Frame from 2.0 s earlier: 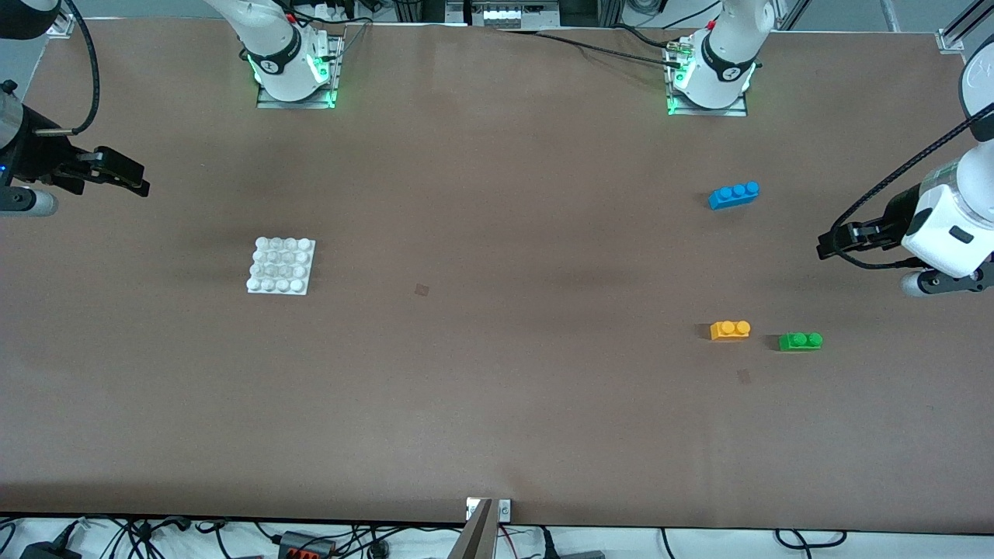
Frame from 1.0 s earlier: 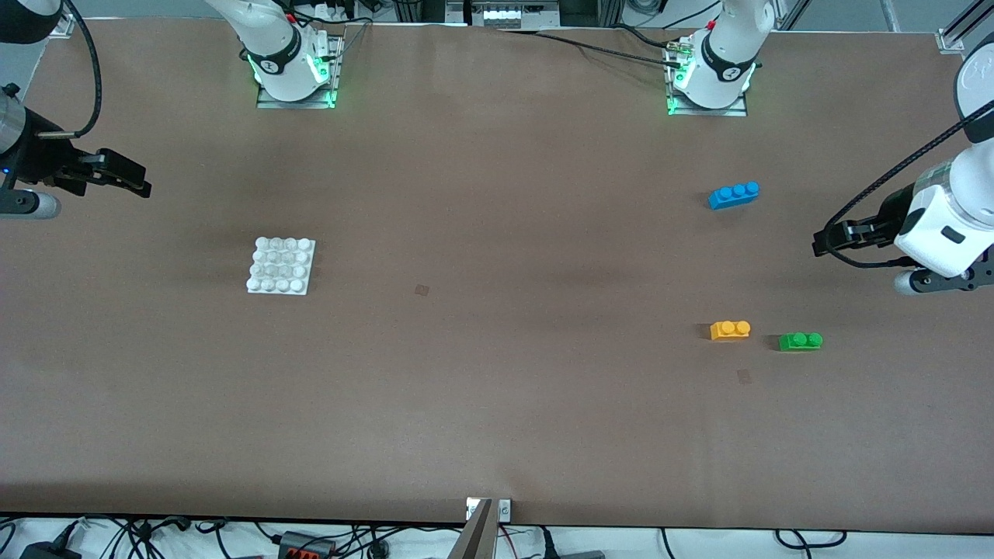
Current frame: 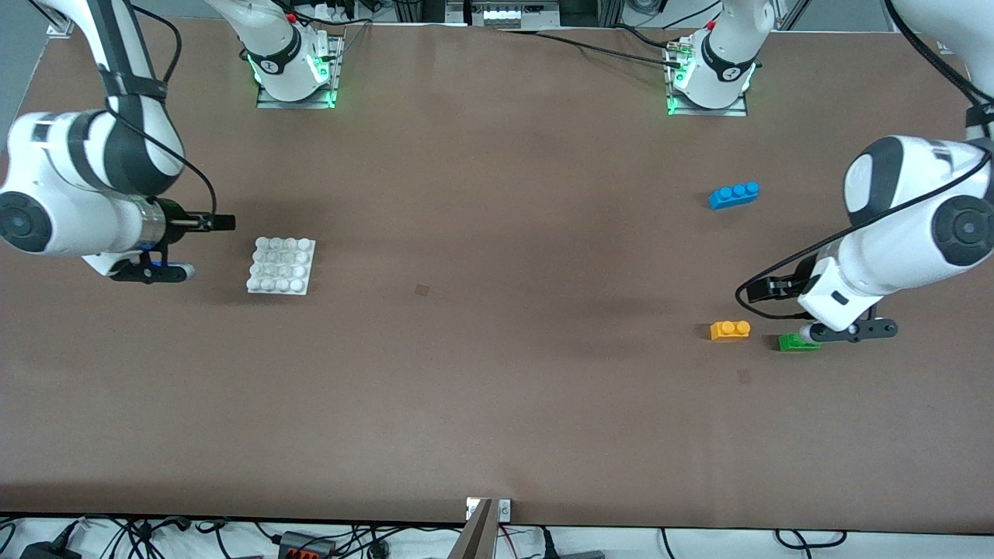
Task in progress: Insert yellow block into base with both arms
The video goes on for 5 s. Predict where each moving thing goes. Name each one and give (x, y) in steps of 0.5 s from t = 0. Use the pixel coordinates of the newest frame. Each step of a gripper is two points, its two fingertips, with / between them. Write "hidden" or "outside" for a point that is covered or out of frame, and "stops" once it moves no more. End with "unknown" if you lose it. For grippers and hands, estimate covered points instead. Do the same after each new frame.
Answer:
white studded base: (281, 266) (281, 266) (281, 266) (283, 266) (285, 267) (312, 265) (366, 261) (417, 258) (454, 259) (492, 259) (514, 261)
robot's left gripper: (749, 299)/(797, 295) (735, 324)/(779, 322) (723, 304)/(766, 306) (728, 304)/(773, 307) (733, 332)/(777, 336) (707, 343)/(750, 346) (712, 341)/(755, 346) (715, 332)/(757, 337) (710, 330)/(751, 335) stops
robot's right gripper: (187, 222)/(232, 223) (223, 249)/(261, 249) (241, 256)/(276, 256) (252, 261)/(279, 262) (256, 262)/(276, 263) (270, 262)/(291, 262) (324, 259)/(346, 255) (388, 258)/(410, 254) (430, 258)/(452, 255) (464, 257)/(487, 255) (489, 258)/(508, 255)

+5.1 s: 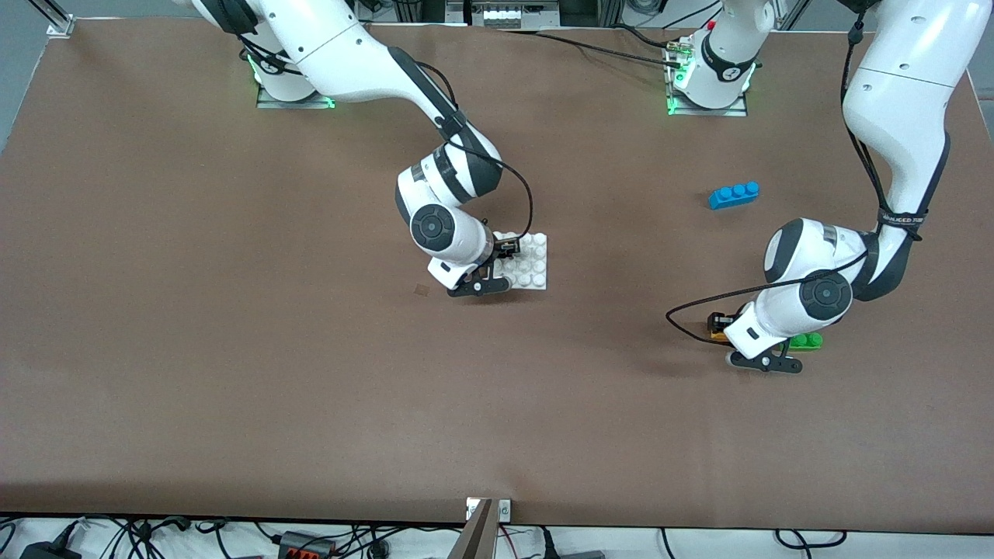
yellow block: (728, 331) hidden hidden hidden hidden (662, 236) hidden hidden hidden (542, 266) (531, 260)
robot's left gripper: (715, 330)/(745, 333) (705, 301)/(737, 307) (701, 267)/(736, 273) (695, 239)/(733, 247) (668, 238)/(705, 249) (650, 224)/(687, 234) (647, 222)/(684, 232) (606, 279)/(639, 286) (552, 279)/(583, 284) (516, 266)/(546, 269) (510, 263)/(540, 264)
robot's right gripper: (487, 259)/(510, 256) (452, 266)/(493, 262) (305, 248)/(356, 242) (166, 206)/(223, 199) (87, 198)/(147, 189) (70, 182)/(130, 174) (47, 179)/(112, 172) (50, 180)/(114, 175) (53, 178)/(116, 178) stops

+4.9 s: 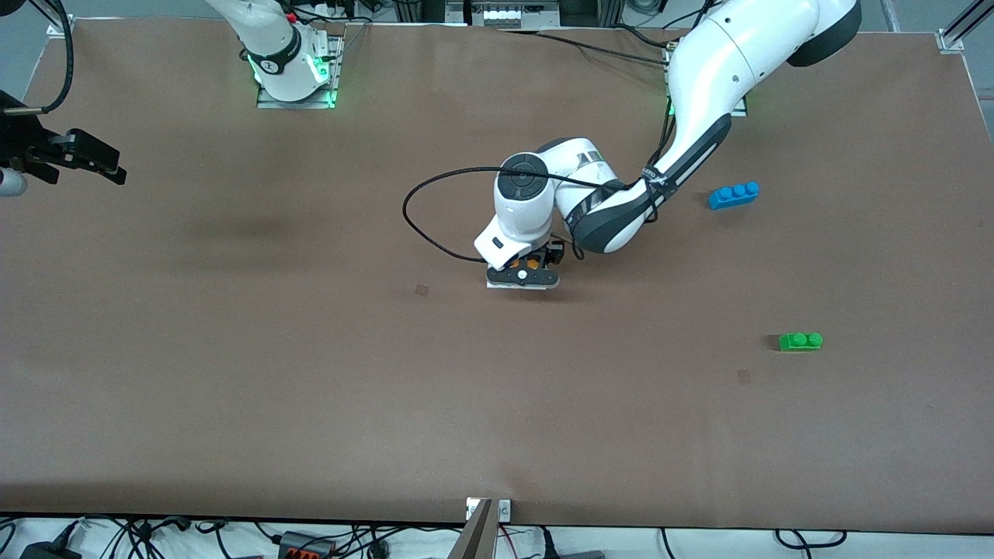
yellow block: (531, 261) (528, 255) (523, 250) stops
robot's left gripper: (510, 263)/(540, 265) (511, 259)/(540, 260) (505, 254)/(534, 256) stops

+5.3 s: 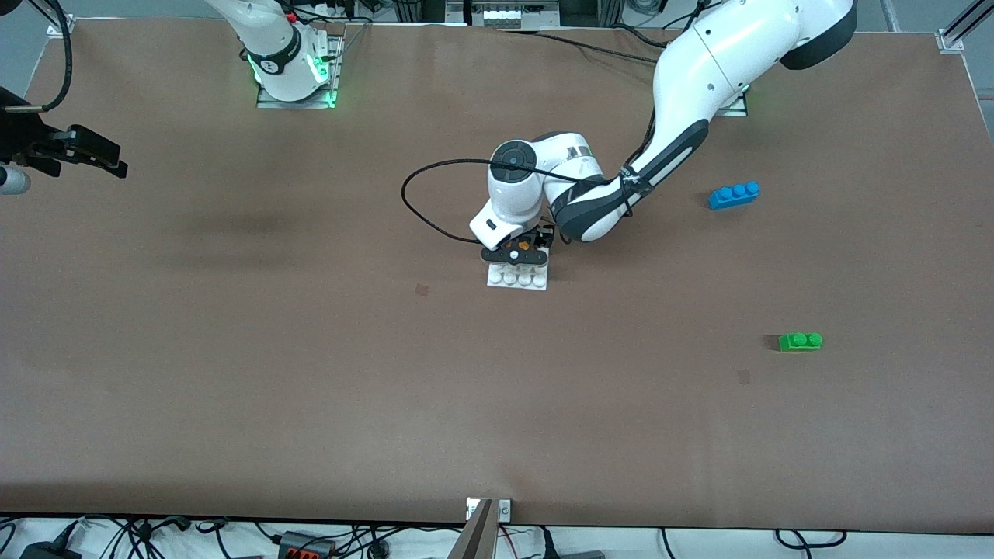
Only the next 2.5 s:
robot's left gripper: (505, 247)/(533, 249) (500, 250)/(540, 251) (528, 270)/(573, 267) (592, 265)/(642, 267) (711, 235)/(769, 241) (767, 200)/(826, 206)

